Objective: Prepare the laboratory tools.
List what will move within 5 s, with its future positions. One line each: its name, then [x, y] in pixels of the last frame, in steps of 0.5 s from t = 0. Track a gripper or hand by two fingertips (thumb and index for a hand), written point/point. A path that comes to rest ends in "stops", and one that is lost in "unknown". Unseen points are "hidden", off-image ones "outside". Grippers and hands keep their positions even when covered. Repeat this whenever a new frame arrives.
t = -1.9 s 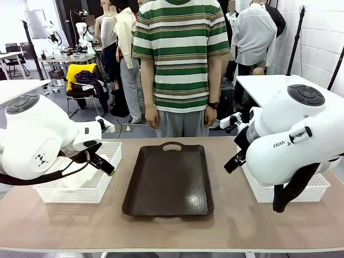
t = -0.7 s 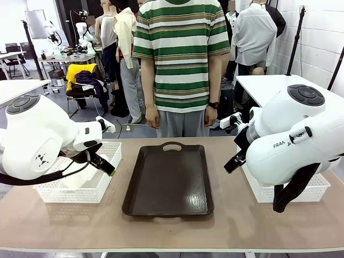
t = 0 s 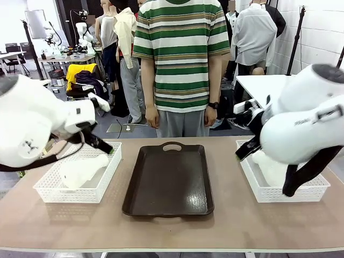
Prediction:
hand on the left: [158, 126]/[156, 128] [158, 126]/[156, 128] [158, 126]/[156, 128] [158, 126]/[156, 128] [158, 126]/[156, 128] [158, 126]/[155, 128] [154, 125]/[152, 128] [141, 126]/[140, 129] [138, 127]/[137, 130] [142, 126]/[142, 129] [148, 125]/[147, 129]
hand on the right: [205, 123]/[207, 126] [205, 123]/[207, 126] [205, 123]/[207, 126] [205, 123]/[207, 126] [210, 118]/[213, 122] [217, 110]/[222, 114] [230, 107]/[242, 111] [225, 112]/[240, 117] [223, 112]/[238, 116] [225, 111]/[240, 115] [228, 111]/[242, 115]
robot's left gripper: [111, 150]/[93, 140] [95, 134]/[80, 130] [64, 141]/[54, 141] [46, 141]/[35, 143] stops
robot's right gripper: [259, 148]/[240, 158] [291, 140]/[273, 142] [325, 140]/[314, 132] [340, 149]/[334, 138] [342, 152]/[335, 140] [343, 152]/[336, 140] [343, 152]/[336, 140] [343, 151]/[336, 139] [343, 151]/[336, 139] [343, 151]/[336, 139] outside/[339, 134]

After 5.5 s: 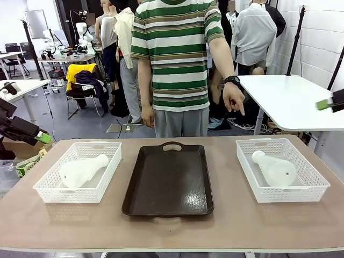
hand on the right: [230, 111]/[243, 115] [231, 113]/[245, 118] [227, 115]/[239, 120] [210, 121]/[213, 124] [215, 121]/[217, 124] [206, 123]/[207, 126] stops
robot's right gripper: [326, 111]/[311, 108] [286, 126]/[267, 133] [277, 145]/[259, 153] [274, 151]/[256, 158] [269, 150]/[252, 157] [272, 153]/[255, 159] [272, 153]/[254, 159] [268, 156]/[250, 161] [263, 159]/[253, 162] stops

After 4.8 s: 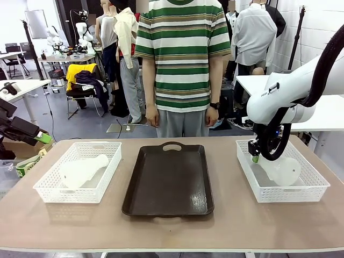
translucent white conical flask: [279, 168] [279, 168] [279, 168] [279, 168] [279, 168] [279, 168] [279, 168] [282, 165] [292, 143] [283, 115] [228, 105]
hand on the left: [158, 125]/[156, 127] [158, 125]/[156, 127] [158, 125]/[156, 127] [157, 119]/[155, 124] [154, 107]/[151, 114] [149, 113]/[146, 122] [145, 117]/[142, 129] [148, 117]/[145, 129] [152, 115]/[147, 126] [152, 112]/[148, 123] [154, 108]/[152, 114]
hand on the right: [206, 123]/[207, 126] [206, 123]/[207, 126] [206, 123]/[207, 126] [206, 123]/[207, 126] [203, 121]/[204, 124] [199, 122]/[201, 126] [197, 123]/[199, 127] [200, 121]/[201, 125] [203, 123]/[205, 126] stops
robot's right gripper: [265, 159]/[255, 162] [265, 159]/[255, 162] [265, 159]/[255, 162] [265, 159]/[255, 162] [265, 159]/[255, 162] [265, 159]/[255, 162] [265, 159]/[255, 162] [265, 158]/[256, 160] [279, 133]/[268, 136] [268, 97]/[256, 101] [210, 95]/[200, 100]

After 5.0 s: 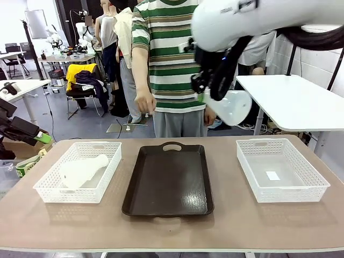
translucent white conical flask: [228, 105] [196, 134] [192, 140] [190, 140] [190, 140] [190, 140] [189, 139] [188, 139] [188, 139] [188, 138] [181, 133]
hand on the left: [154, 108]/[152, 114] [160, 63]/[154, 48] [157, 61]/[150, 48] [153, 59]/[145, 51] [153, 60]/[145, 53] [157, 63]/[150, 54] [161, 64]/[155, 55] [161, 65]/[156, 55] [160, 65]/[153, 56] [160, 82]/[154, 79] [162, 92]/[158, 101]
hand on the right: [205, 123]/[206, 126] [205, 119]/[207, 123] [201, 122]/[202, 125] [195, 123]/[197, 126] [196, 122]/[198, 126] [203, 122]/[204, 125] [205, 123]/[206, 126] stops
robot's right gripper: [210, 95]/[200, 100] [179, 127]/[170, 133] [177, 130]/[168, 136] [176, 131]/[167, 137] [176, 131]/[167, 137] [176, 131]/[167, 137] [174, 131]/[166, 136] [173, 130]/[164, 135] [173, 130]/[164, 135] [173, 130]/[164, 135] [166, 118]/[157, 123]

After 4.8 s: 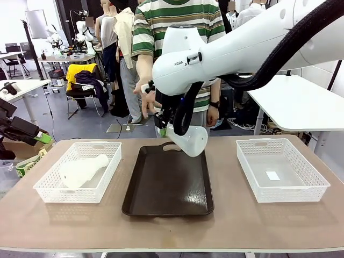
translucent white conical flask: [187, 138] [177, 132] [183, 143] [184, 140] [183, 140] [183, 140] [182, 140] [182, 140] [182, 140] [171, 131] [173, 135]
hand on the left: [162, 106]/[156, 114] [163, 81]/[161, 91] [166, 87]/[165, 98] [165, 69]/[161, 80] [164, 69]/[161, 80] [164, 68]/[160, 79] [163, 68]/[160, 78] [163, 67]/[161, 77] [163, 67]/[161, 78] [162, 87]/[156, 97] [160, 110]/[157, 116]
robot's right gripper: [172, 128]/[164, 133] [163, 118]/[154, 122] [167, 129]/[160, 134] [167, 128]/[160, 133] [166, 128]/[159, 133] [166, 128]/[159, 133] [166, 128]/[159, 133] [166, 128]/[159, 133] [164, 128]/[157, 132] [153, 112]/[148, 117] [164, 119]/[159, 125]

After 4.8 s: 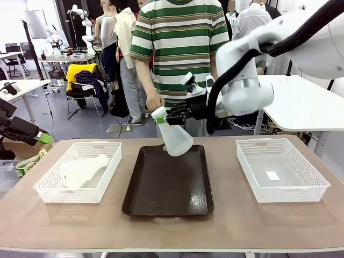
translucent white conical flask: [173, 133] [174, 138] [170, 142] [170, 135] [167, 141] [164, 149] stops
hand on the left: [163, 103]/[161, 110] [154, 120]/[151, 125] [156, 121]/[154, 125] [157, 122]/[154, 126] [157, 123]/[155, 126] stops
robot's right gripper: [162, 115]/[158, 120] [164, 119]/[159, 125] [160, 123]/[156, 130] [166, 115]/[162, 122] [163, 123]/[160, 129] [159, 131]/[155, 138] [160, 133]/[156, 140] [169, 133]/[163, 145] [171, 133]/[165, 144] stops

